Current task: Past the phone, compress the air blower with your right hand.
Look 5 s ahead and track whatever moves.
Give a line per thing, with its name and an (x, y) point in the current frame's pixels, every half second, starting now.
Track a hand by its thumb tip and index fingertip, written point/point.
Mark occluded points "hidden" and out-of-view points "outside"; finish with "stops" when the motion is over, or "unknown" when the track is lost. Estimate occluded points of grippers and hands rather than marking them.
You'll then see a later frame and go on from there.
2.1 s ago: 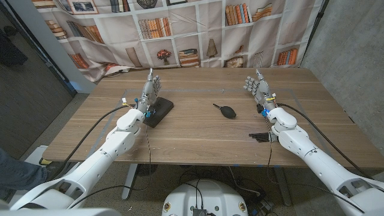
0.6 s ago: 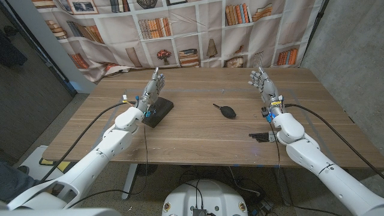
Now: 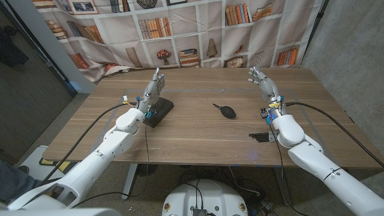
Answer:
right robot hand: (254, 67)/(250, 69) (247, 70)/(248, 68) (239, 74)/(244, 68) (233, 79)/(241, 70) (229, 82)/(239, 72) (225, 86)/(235, 75) (223, 90)/(233, 80) (221, 94)/(231, 84) (219, 99)/(229, 88) (218, 103)/(229, 92) (219, 106)/(229, 94)

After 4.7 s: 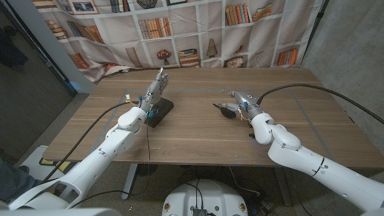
black rubber air blower: (227, 112) (227, 112) (227, 112) (227, 112) (227, 112) (227, 112) (228, 112) (230, 105) (232, 98) (232, 95) (232, 94)
right robot hand: (218, 104)/(229, 93) (220, 107)/(230, 95) (221, 111)/(230, 98) (221, 114)/(229, 101) (221, 116)/(228, 103) (222, 115)/(228, 105) (221, 113)/(228, 106) (224, 106)/(230, 99) (227, 100)/(231, 92) (228, 96)/(231, 89) (230, 94)/(229, 89)

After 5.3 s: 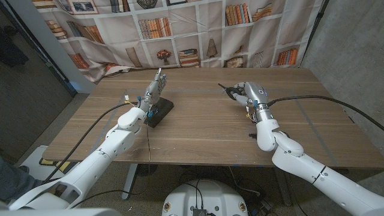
black rubber air blower: (232, 93) (232, 92) (231, 91) (231, 92) (229, 95) (226, 100) (226, 105) (226, 109) stops
right robot hand: (232, 93)/(227, 89) (232, 93)/(227, 89) (228, 93)/(230, 86) (227, 94)/(230, 86) (225, 97)/(229, 89) (223, 103)/(227, 94) (223, 108)/(227, 99) (223, 111)/(227, 102) (221, 110)/(228, 100) (220, 102)/(229, 93) (225, 89)/(233, 83)

